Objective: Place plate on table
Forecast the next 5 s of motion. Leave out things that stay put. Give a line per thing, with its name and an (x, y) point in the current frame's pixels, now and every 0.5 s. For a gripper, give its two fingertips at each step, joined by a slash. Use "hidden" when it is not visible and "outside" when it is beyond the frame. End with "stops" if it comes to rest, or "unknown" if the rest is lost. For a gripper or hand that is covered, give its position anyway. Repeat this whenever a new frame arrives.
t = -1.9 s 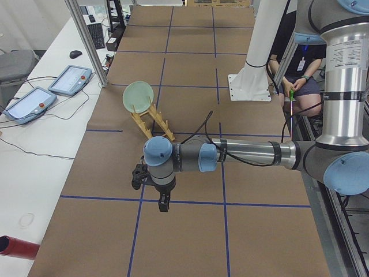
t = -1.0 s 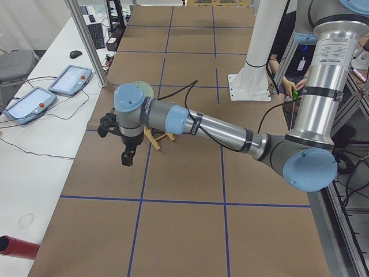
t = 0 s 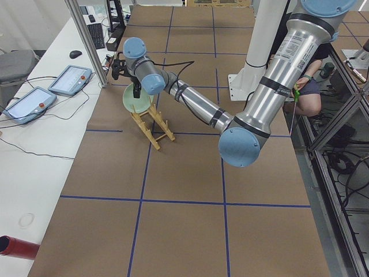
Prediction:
pale green plate: (138, 97) (138, 97) (138, 97) (138, 97) (138, 95) (136, 93) (129, 89) (128, 84) (142, 80) (156, 76) (166, 79)
robot's left gripper: (139, 95)/(140, 79) (141, 90)/(137, 74) (139, 92)/(134, 76) (136, 88)/(133, 80) (135, 83)/(135, 82) (136, 78)/(136, 77) (128, 71)/(128, 70) (126, 62)/(126, 61) (136, 48)/(136, 47) (158, 56)/(158, 55) (168, 69)/(168, 68)

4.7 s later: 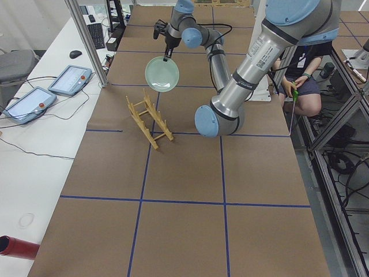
pale green plate: (162, 74) (168, 82) (175, 90) (181, 98) (181, 101) (180, 104) stops
robot's left gripper: (165, 61)/(166, 61) (170, 74)/(171, 74) (181, 84)/(182, 84) (189, 91)/(189, 91) (188, 96)/(191, 95) (187, 86)/(194, 82) (173, 75)/(180, 67) (150, 86)/(158, 75) (140, 140)/(150, 126) (155, 186)/(162, 167) (158, 203)/(164, 182)

